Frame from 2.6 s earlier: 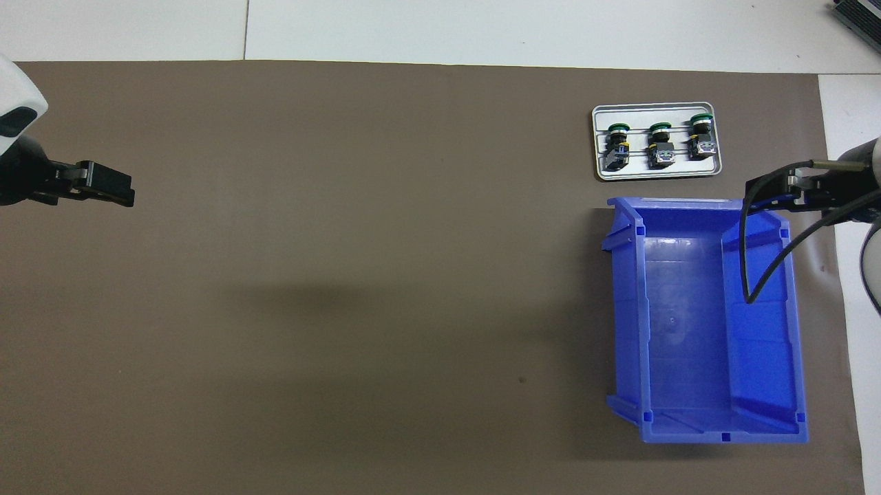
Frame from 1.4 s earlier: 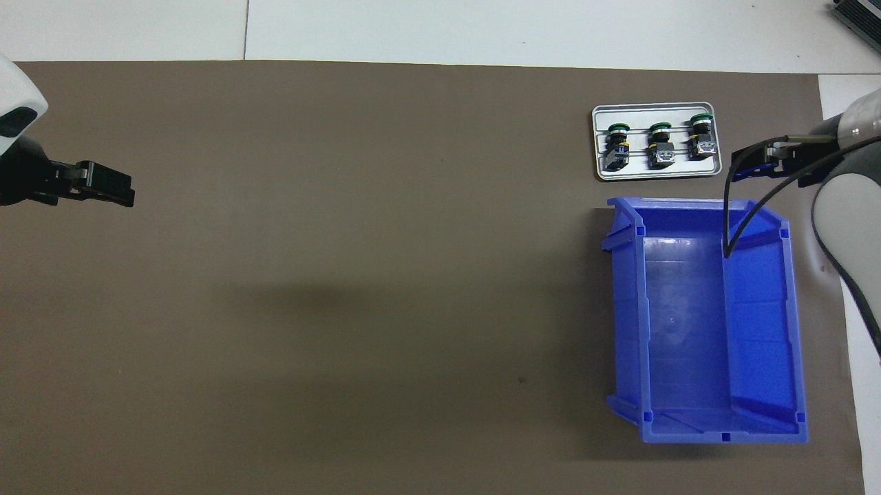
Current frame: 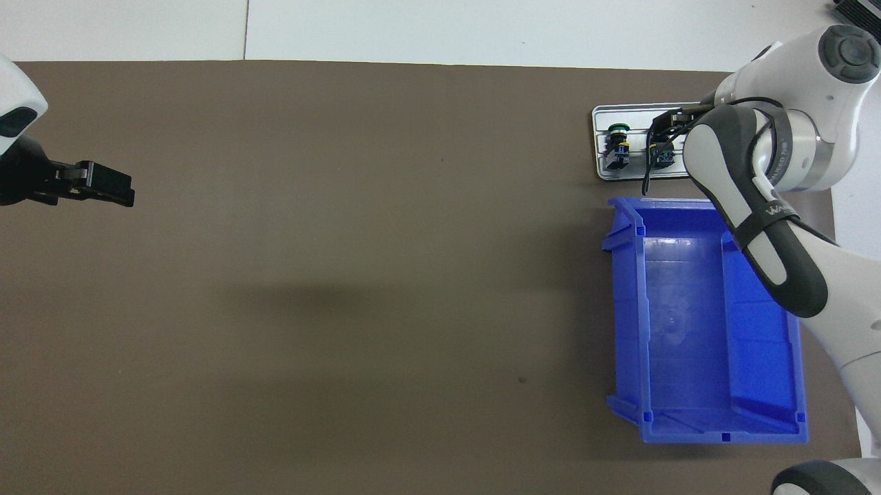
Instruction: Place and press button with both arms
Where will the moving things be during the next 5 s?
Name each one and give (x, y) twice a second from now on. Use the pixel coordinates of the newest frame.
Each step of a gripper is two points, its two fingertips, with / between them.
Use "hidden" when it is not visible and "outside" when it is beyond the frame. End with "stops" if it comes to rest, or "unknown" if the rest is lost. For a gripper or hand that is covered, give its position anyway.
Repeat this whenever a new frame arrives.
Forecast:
green push button: (661, 144) (661, 144) (663, 142) (672, 134) (649, 133) (549, 155) hidden hidden hidden hidden hidden
robot's right gripper: (696, 132)/(652, 134) (679, 143)/(642, 145) (667, 147)/(647, 148) (678, 134)/(658, 133) (630, 149)/(610, 137) (528, 185)/(516, 163) (447, 223)/(443, 200) (388, 248)/(387, 226) (368, 262)/(366, 240) (358, 282)/(356, 261) (361, 295)/(356, 250)

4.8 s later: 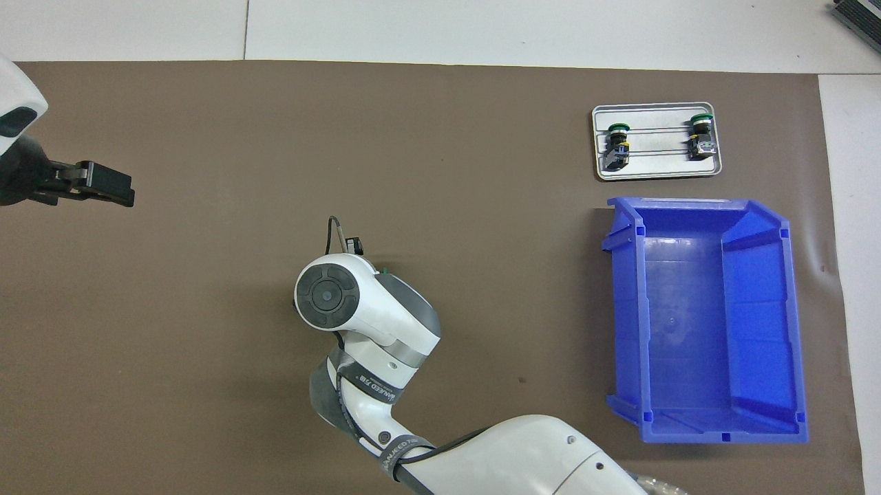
robot's left gripper: (124, 197)/(52, 196) (124, 197)/(52, 196) (124, 197)/(52, 196) (127, 197)/(54, 196) (166, 200)/(95, 194) (243, 233)/(185, 197) (307, 291)/(289, 234) (345, 310)/(340, 255) (365, 309)/(361, 259) (388, 310)/(383, 264) (388, 304)/(383, 269)
robot's right gripper: (362, 289)/(359, 261) (374, 270)/(372, 218) (455, 254)/(447, 200) (586, 230)/(556, 181) (720, 227)/(666, 190) (805, 225)/(735, 207) (827, 212)/(750, 208) (816, 212)/(740, 209) (832, 209)/(755, 205) (833, 217)/(756, 213) (830, 228)/(753, 224)

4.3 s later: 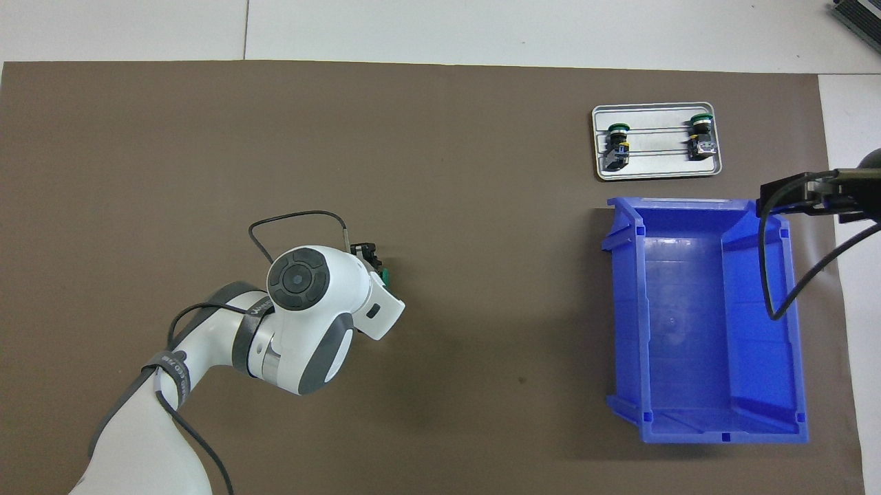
green push button: (365, 279) (365, 279) (365, 279) (365, 271) (367, 258) (359, 234) (355, 215) (351, 226) (348, 242) (350, 256) (337, 271)
robot's left gripper: (380, 309)/(376, 263) (388, 306)/(384, 268) (387, 298)/(383, 271) (378, 284)/(375, 267) (379, 270)/(375, 254) (370, 243)/(364, 227) (364, 223)/(357, 207) (361, 225)/(355, 209) (356, 247)/(350, 231) (360, 260)/(353, 244) (347, 277)/(341, 260)
robot's right gripper: (839, 213)/(762, 208) (831, 223)/(754, 219) (828, 233)/(752, 229) stops

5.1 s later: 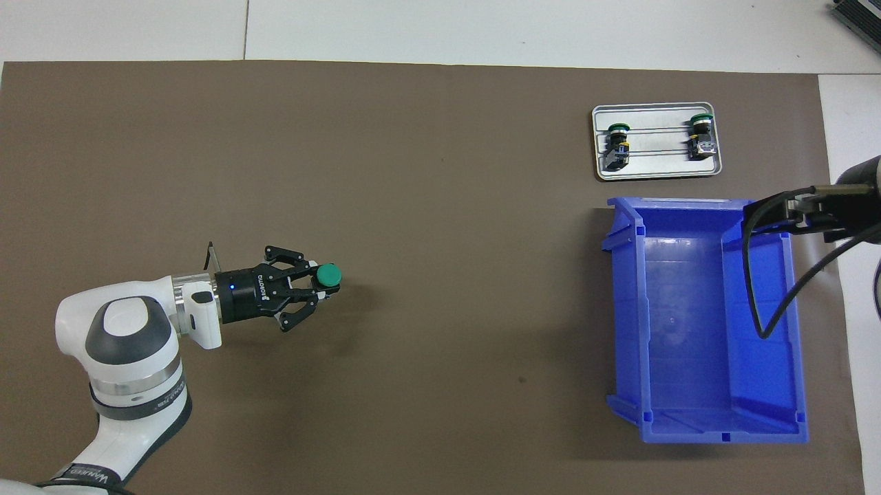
green push button: (328, 276) (321, 272) (321, 268) (333, 283) (346, 299) (353, 307) (357, 311) (352, 324) (349, 331) stops
robot's left gripper: (337, 282)/(332, 265) (331, 277)/(325, 260) (331, 272)/(324, 256) (343, 288)/(337, 271) (357, 304)/(351, 287) (367, 314)/(362, 297) (367, 314)/(362, 297) (365, 326)/(354, 288) (363, 333)/(349, 285) (363, 341)/(349, 294) (365, 349)/(351, 302)

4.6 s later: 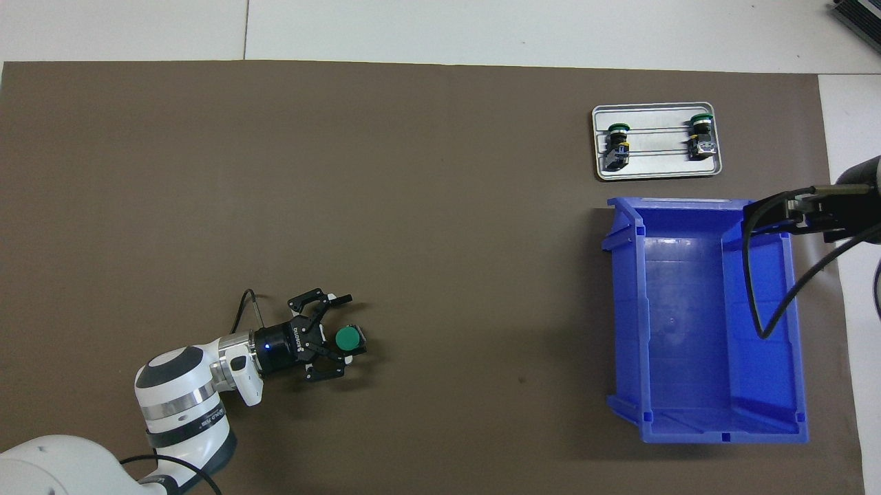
robot's left gripper: (364, 342)/(350, 295) (365, 352)/(351, 305) (363, 357)/(350, 310) (313, 354)/(301, 309) (226, 297)/(212, 252) (146, 228)/(140, 186) (169, 261)/(150, 222) (275, 316)/(218, 294) (289, 334)/(252, 333) (314, 327)/(314, 327) (338, 329)/(338, 329)

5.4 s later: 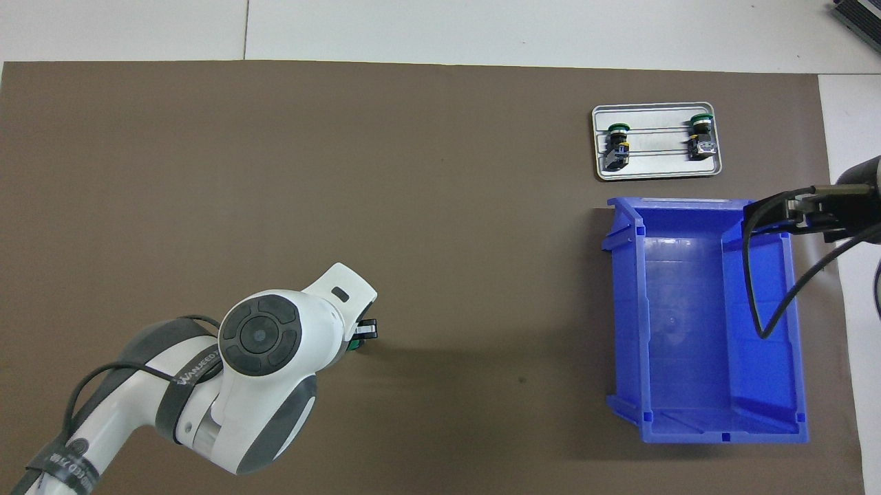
robot's left gripper: (346, 330)/(345, 330) (349, 333)/(348, 333) (350, 334)/(350, 334) (336, 323)/(336, 323) (160, 259)/(159, 259) (62, 238)/(50, 238) (83, 212)/(81, 212) (130, 214)/(118, 213) (140, 217)/(75, 211) (136, 214)/(67, 209) (131, 212)/(61, 207)
robot's right gripper: (824, 233)/(747, 230) (824, 233)/(747, 230) (824, 233)/(747, 230) (824, 233)/(747, 230) (817, 230)/(740, 227) (738, 228)/(663, 225) (612, 246)/(543, 240) (482, 272)/(422, 262) (410, 309)/(355, 300) (374, 327)/(324, 319) (370, 334)/(324, 329)

